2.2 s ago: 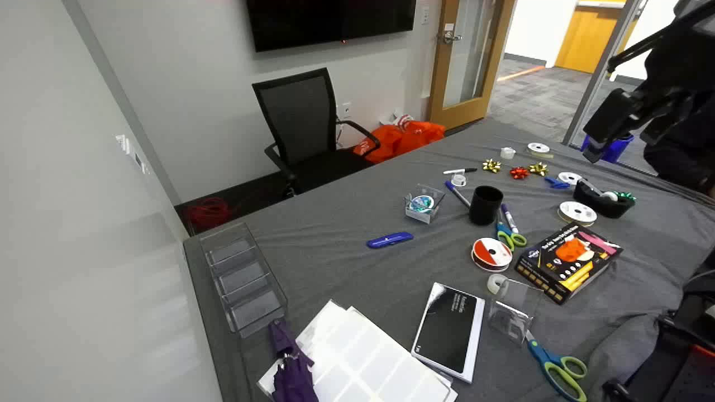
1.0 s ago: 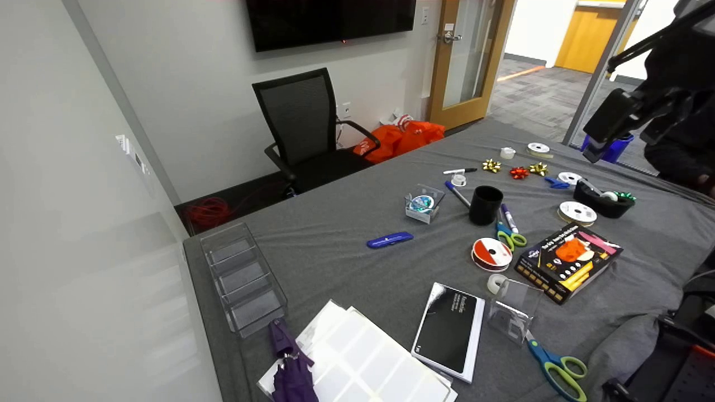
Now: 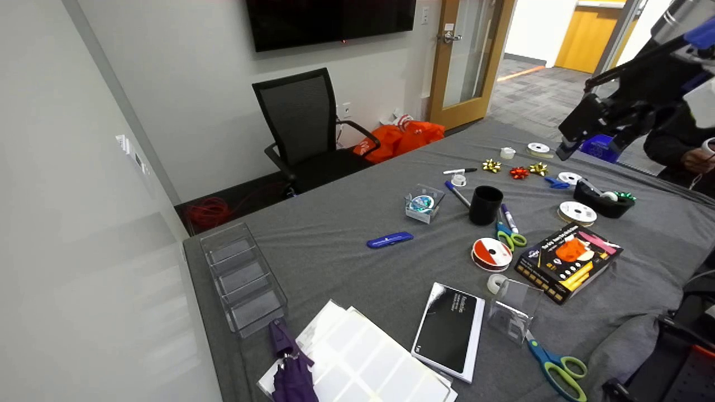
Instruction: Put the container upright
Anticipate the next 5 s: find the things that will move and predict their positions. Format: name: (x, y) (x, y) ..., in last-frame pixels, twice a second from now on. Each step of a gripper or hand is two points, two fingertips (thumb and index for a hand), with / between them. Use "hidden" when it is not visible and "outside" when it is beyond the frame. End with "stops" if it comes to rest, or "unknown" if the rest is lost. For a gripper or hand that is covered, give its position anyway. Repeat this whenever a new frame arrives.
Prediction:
person's hand: (705, 154)/(711, 166) (708, 160)/(713, 171) outside outside outside outside outside outside outside outside (704, 174)/(709, 185)
gripper: (612, 144)/(565, 151) (606, 160)/(561, 163) (563, 176)/(527, 171) (563, 195)/(525, 190) (597, 236)/(548, 233) (598, 239)/(548, 236) (562, 223)/(518, 204) (564, 250)/(523, 223) (538, 278)/(499, 249) (536, 302)/(496, 275) (540, 305)/(500, 280)

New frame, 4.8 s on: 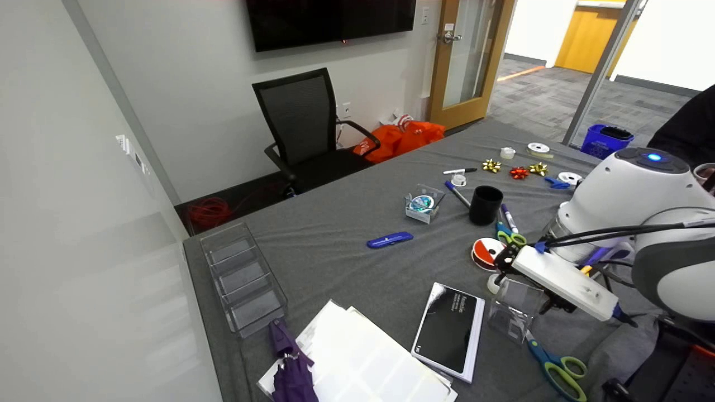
clear plastic container: (514, 310) (514, 310) (509, 306) (509, 306) (509, 306) (509, 306) (504, 303) (499, 301) (497, 301) (489, 299) (466, 290)
person's hand: (705, 174)/(709, 185) (703, 173)/(708, 185) outside outside outside outside outside outside outside outside (629, 133)/(614, 141)
gripper: (539, 307)/(498, 281) (538, 297)/(499, 274) (524, 274)/(491, 249) (535, 287)/(499, 264) (541, 304)/(502, 283) (537, 300)/(499, 278) (524, 286)/(500, 272) (512, 276)/(506, 272) (507, 273)/(504, 271) (499, 278)/(497, 277) (482, 266)/(481, 264)

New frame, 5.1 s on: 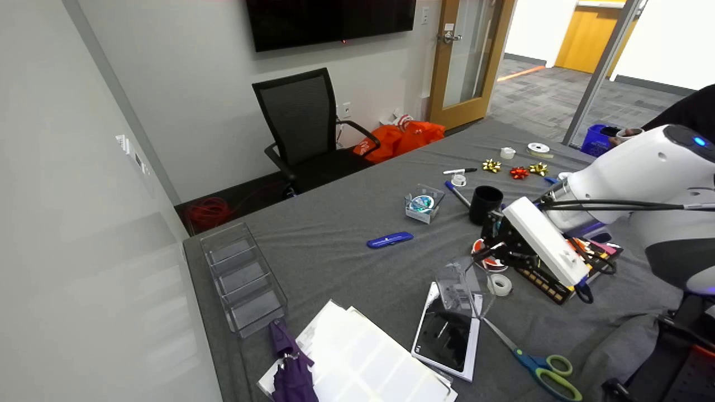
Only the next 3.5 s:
clear plastic container: (460, 287) (462, 295) (463, 294) (474, 274) (472, 259) (460, 244) (453, 236) (456, 239)
person's hand: (629, 133)/(614, 141) outside outside (637, 160)/(630, 168) outside outside outside (633, 152)/(621, 162)
gripper: (477, 257)/(476, 255) (481, 271)/(480, 269) (466, 265)/(465, 263) (492, 257)/(491, 255) (483, 235)/(482, 234) (467, 223)/(467, 222) (461, 189)/(457, 181) (450, 169)/(437, 153)

